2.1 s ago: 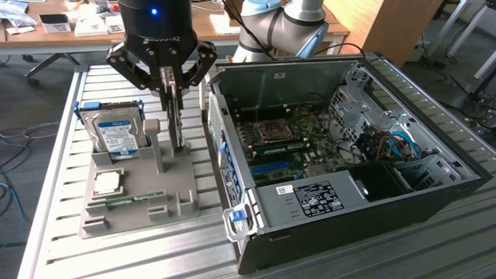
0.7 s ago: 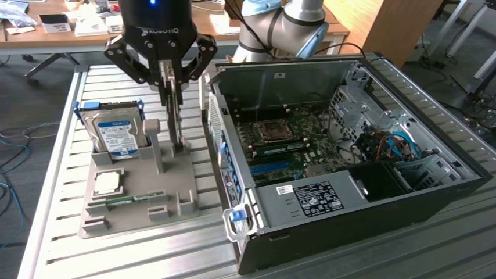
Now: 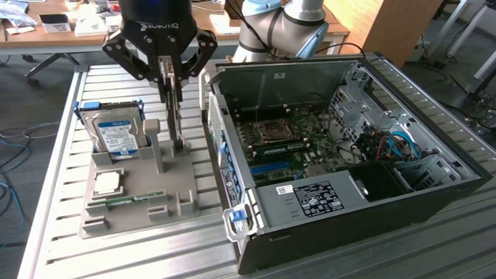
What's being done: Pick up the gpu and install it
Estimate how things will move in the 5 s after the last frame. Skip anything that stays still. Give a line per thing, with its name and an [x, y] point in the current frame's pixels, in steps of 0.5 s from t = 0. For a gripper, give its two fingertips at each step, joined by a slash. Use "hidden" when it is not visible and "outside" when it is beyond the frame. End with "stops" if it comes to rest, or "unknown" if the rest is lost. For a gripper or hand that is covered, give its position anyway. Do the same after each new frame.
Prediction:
graphics card with fan: [171, 98] [171, 97] [171, 97] [171, 96] [171, 95] [170, 94] [170, 92] [171, 91] [174, 91] [178, 91] [183, 90]
gripper: [178, 100]/[166, 101] [178, 99]/[166, 100] [177, 99]/[166, 100] [177, 99]/[166, 100] [177, 98]/[165, 99] [177, 94]/[165, 95] [177, 94]/[165, 95] [177, 94]/[165, 95] [180, 94]/[168, 95] [184, 94]/[172, 94] [189, 93]/[177, 94]

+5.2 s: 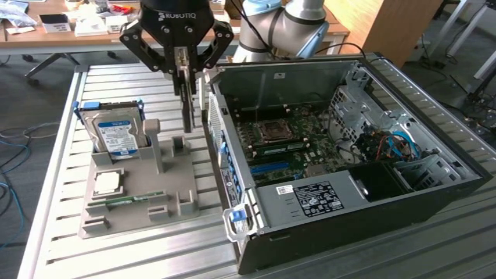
graphics card with fan: [185, 90] [190, 90] [195, 89] [199, 89] [204, 88] [208, 88] [212, 88] [217, 88] [221, 88] [226, 87] [232, 87]
gripper: [191, 93]/[179, 94] [195, 92]/[183, 93] [199, 92]/[187, 93] [204, 91]/[192, 92] [209, 91]/[197, 92] [214, 90]/[202, 91] [218, 90]/[206, 91] [221, 90]/[210, 90] [225, 89]/[214, 90] [229, 89]/[218, 89] [234, 88]/[223, 89]

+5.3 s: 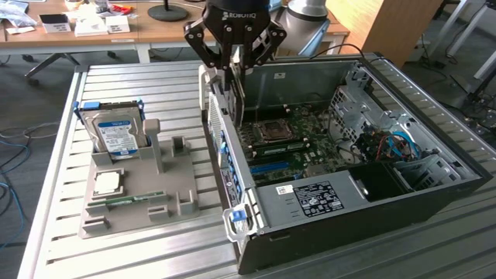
graphics card with fan: [235, 87] [240, 86] [246, 86] [252, 85] [258, 84] [265, 84] [271, 83] [278, 82] [285, 81] [291, 80] [297, 79]
gripper: [237, 88]/[227, 89] [243, 87]/[232, 88] [249, 87]/[238, 87] [255, 86]/[245, 87] [261, 85]/[251, 86] [269, 85]/[258, 85] [276, 84]/[266, 85] [284, 83]/[274, 84] [291, 82]/[281, 83] [297, 82]/[288, 82] [303, 81]/[294, 82]

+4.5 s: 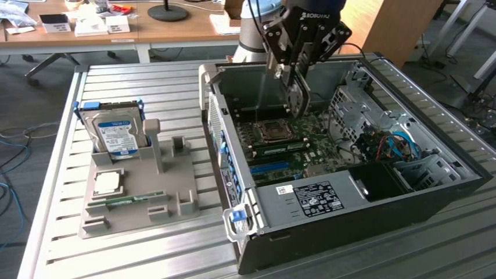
graphics card with fan: [291, 80] [297, 79] [304, 78] [310, 77] [316, 76] [321, 75] [326, 74] [330, 74] [334, 73] [338, 73] [344, 72]
gripper: [297, 82]/[288, 82] [303, 81]/[294, 82] [310, 81]/[300, 81] [316, 80]/[307, 81] [322, 79]/[313, 80] [328, 79]/[319, 79] [333, 78]/[324, 79] [337, 78]/[328, 78] [341, 77]/[333, 78] [346, 77]/[338, 77] [352, 76]/[343, 77]

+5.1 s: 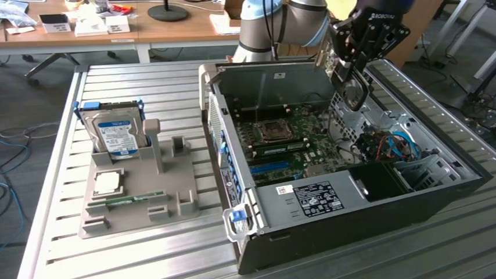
graphics card with fan: [345, 72] [350, 71] [354, 70] [357, 70] [360, 69] [362, 69] stops
gripper: [353, 76]/[344, 77] [358, 76]/[350, 76] [363, 75]/[355, 76] [367, 75]/[359, 75] [370, 75]/[362, 75] [372, 74]/[364, 75] [372, 74]/[364, 75] stops

